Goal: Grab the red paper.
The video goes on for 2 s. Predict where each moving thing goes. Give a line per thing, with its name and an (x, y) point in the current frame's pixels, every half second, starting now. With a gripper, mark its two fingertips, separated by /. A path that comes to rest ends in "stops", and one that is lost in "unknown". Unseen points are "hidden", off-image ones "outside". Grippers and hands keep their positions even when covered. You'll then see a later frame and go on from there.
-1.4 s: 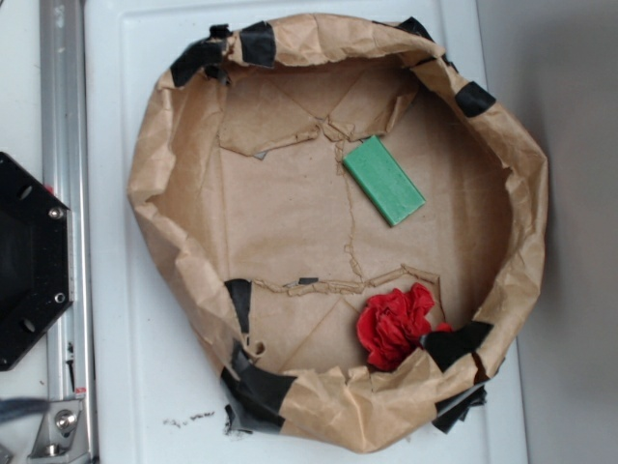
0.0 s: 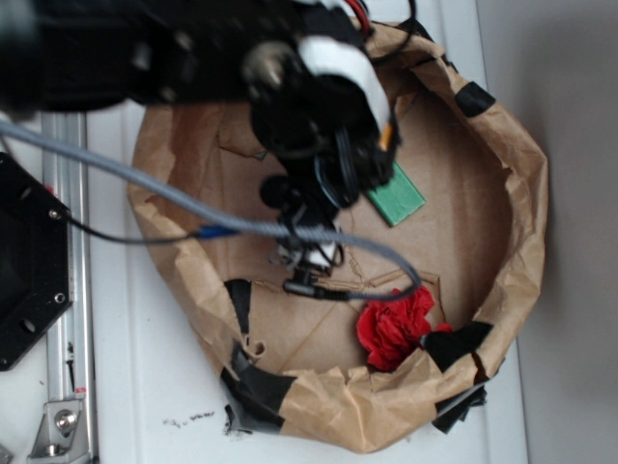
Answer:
red crumpled paper: (399, 329) (401, 332) (409, 334) (412, 324) (379, 295)
robot's right gripper: (359, 170)/(331, 260) (388, 301)/(338, 379) (429, 339)/(377, 419) (419, 335)/(389, 388) (377, 180)/(364, 242)

